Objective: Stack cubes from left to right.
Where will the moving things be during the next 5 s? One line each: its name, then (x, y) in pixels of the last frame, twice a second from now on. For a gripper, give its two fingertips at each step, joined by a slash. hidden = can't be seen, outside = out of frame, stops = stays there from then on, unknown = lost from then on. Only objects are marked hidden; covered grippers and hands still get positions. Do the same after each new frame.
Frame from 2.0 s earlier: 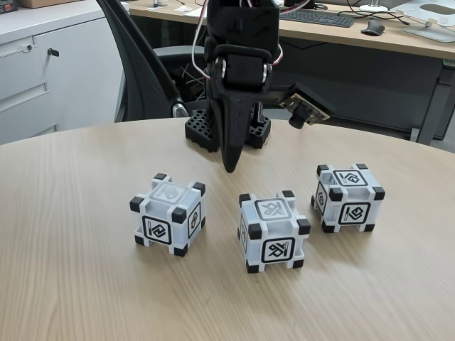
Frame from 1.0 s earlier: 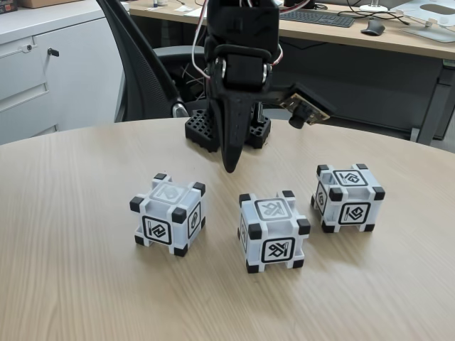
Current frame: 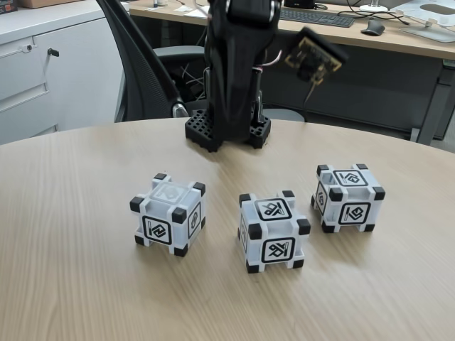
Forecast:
white cube with looped symbol: (348, 198) (348, 198) (348, 198) (348, 198) (348, 198) (348, 198) (348, 198) (345, 195) (336, 181) (355, 164) (352, 147)
gripper: (234, 127)/(234, 127) (236, 140)/(236, 140) (235, 171)/(235, 171) (237, 160)/(237, 160) (329, 149)/(329, 149) (351, 141)/(392, 175) (339, 151)/(390, 213) (322, 165)/(356, 233) (320, 171)/(335, 203) (338, 159)/(360, 186) (352, 135)/(381, 153)

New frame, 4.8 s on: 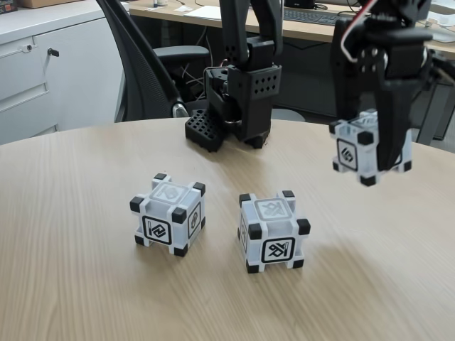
white cube with looped symbol: (370, 146) (325, 148) (234, 148) (159, 139) (144, 137) (146, 151) (147, 153) (143, 166) (141, 173) stops
gripper: (350, 145)/(376, 168) (317, 144)/(341, 164) (223, 149)/(229, 173) (145, 137)/(131, 159) (147, 138)/(131, 159) (151, 148)/(135, 174) (152, 150)/(136, 176) (152, 149)/(130, 184) (151, 148)/(129, 187) (199, 157)/(194, 202) (258, 159)/(276, 208)

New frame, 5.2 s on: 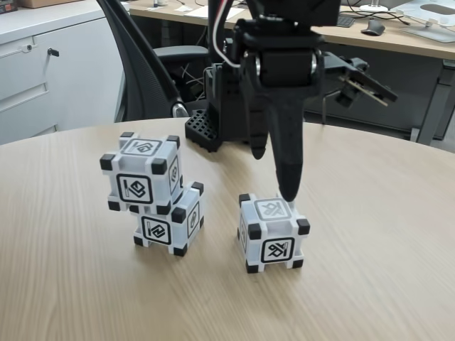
white cube with looped symbol: (142, 173) (142, 173) (142, 173) (142, 173) (142, 173) (142, 173) (142, 173) (148, 174) (164, 176) (176, 178) (175, 179)
white cube with crossed symbol: (273, 230) (273, 230) (268, 223) (267, 220) (279, 183) (233, 117) (164, 104) (141, 99) (154, 102) (164, 106) (161, 116)
gripper: (261, 158)/(283, 209) (256, 174)/(280, 241) (256, 205)/(272, 264) (256, 207)/(265, 244) (265, 178)/(280, 205) (221, 131)/(232, 136) (157, 118)/(151, 120) (133, 113)/(120, 115) (157, 108)/(153, 120) (157, 108)/(154, 120) (158, 105)/(155, 124)

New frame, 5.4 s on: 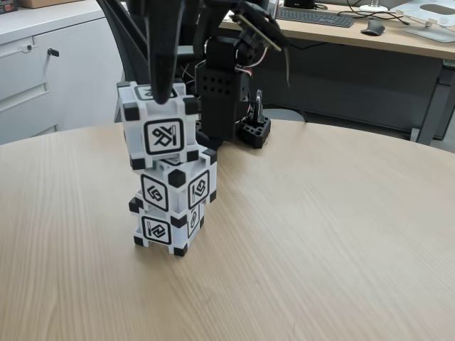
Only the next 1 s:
gripper: (158, 100)/(155, 124) (161, 100)/(150, 123) (161, 100)/(145, 122)

